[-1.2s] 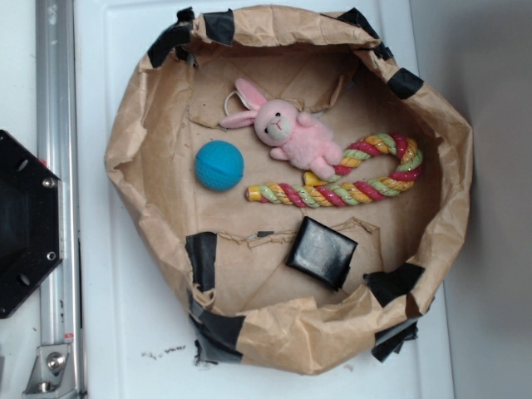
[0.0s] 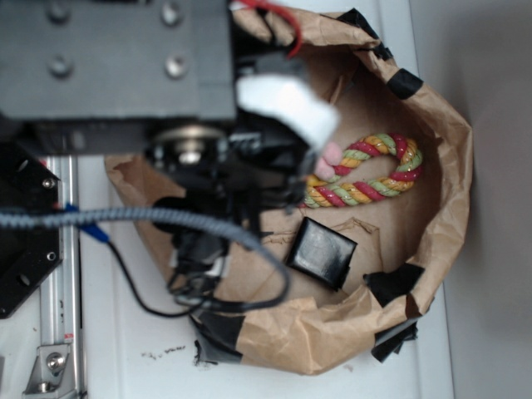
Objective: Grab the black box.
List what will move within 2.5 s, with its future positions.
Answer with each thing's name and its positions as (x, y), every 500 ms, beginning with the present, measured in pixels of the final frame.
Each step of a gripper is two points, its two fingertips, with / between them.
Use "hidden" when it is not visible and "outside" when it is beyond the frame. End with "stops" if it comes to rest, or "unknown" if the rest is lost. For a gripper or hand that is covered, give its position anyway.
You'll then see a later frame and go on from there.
black robot gripper: (237, 138)/(233, 198) (234, 138)/(228, 191) (291, 112)/(278, 165) (318, 219)/(297, 270) (309, 224)/(288, 273) (301, 228)/(279, 275)

